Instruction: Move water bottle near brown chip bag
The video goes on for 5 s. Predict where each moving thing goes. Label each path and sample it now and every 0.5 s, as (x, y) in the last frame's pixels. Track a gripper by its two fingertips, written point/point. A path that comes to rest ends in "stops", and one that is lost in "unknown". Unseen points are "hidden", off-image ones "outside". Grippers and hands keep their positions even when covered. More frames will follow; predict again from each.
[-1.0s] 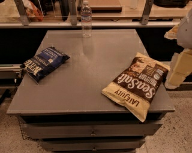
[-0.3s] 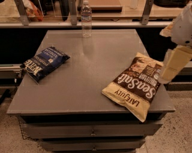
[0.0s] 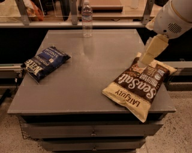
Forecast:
clear plastic water bottle: (86, 20) (86, 20) (86, 20) (86, 20) (86, 20) (86, 20) (86, 20) (86, 20) (86, 20) (85, 20) (91, 19)
robot gripper: (141, 65)/(147, 27) (122, 51)/(134, 20) (113, 42)/(130, 15) (104, 37)/(121, 14) (94, 31)/(113, 13) (85, 26)/(105, 12) (77, 23)/(96, 12) (73, 23)/(91, 13) (70, 22)/(87, 13) (79, 20)/(84, 16) (86, 20)/(91, 16)

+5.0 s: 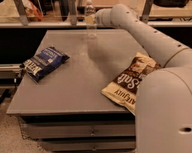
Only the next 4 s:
clear plastic water bottle: (91, 19) (106, 19) (122, 25) (135, 31) (140, 36) (134, 40) (129, 43) stops
robot gripper: (86, 20)/(91, 16) (101, 20)/(105, 16) (117, 25)/(121, 21) (129, 32)/(133, 27) (134, 37)/(138, 32) (129, 41)/(132, 35) (124, 45)/(127, 39) (122, 49)/(128, 39) (119, 54)/(130, 36)

